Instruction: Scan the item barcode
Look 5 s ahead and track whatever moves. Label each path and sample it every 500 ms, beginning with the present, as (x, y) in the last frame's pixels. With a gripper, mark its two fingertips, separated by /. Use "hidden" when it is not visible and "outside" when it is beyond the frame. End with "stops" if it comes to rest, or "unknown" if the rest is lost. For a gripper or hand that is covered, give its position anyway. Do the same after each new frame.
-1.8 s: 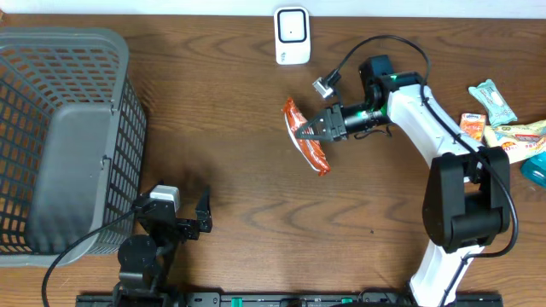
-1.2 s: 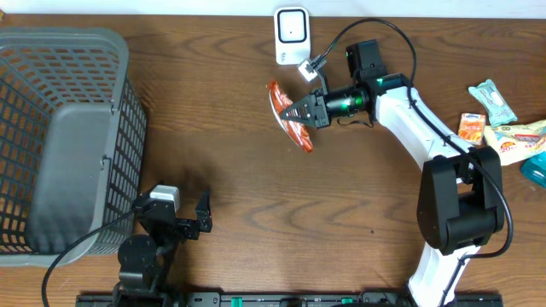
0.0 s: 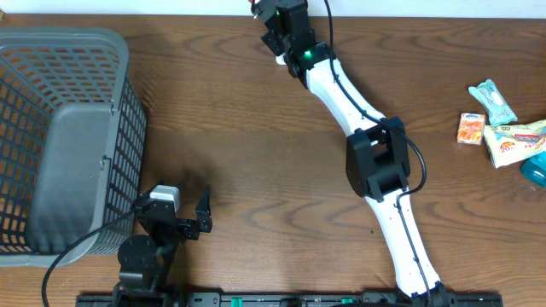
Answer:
red candy bar: (258, 7) (331, 58) (456, 121) (491, 142) (501, 150) stops
small orange packet: (471, 129) (471, 129) (471, 129) (464, 132) stops
robot's right gripper: (274, 16)/(274, 16) (326, 41)/(326, 41) (451, 104)/(451, 104) (512, 154)/(512, 154) (513, 106)/outside (471, 29)/(525, 49) (454, 123)/(514, 135) (440, 207)/(515, 167) (424, 271)/(495, 212) (405, 234)/(479, 189) (382, 185)/(439, 158)

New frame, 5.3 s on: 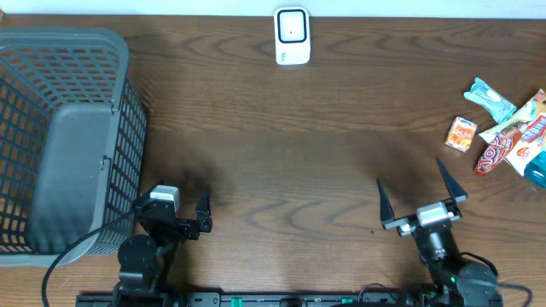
robot's left gripper: (165, 183)/(207, 188) (165, 183)/(207, 188) (165, 183)/(207, 188) (165, 183)/(207, 188) (164, 183)/(207, 188) (161, 172)/(205, 179) (158, 174)/(202, 178) (158, 174)/(202, 178) stops

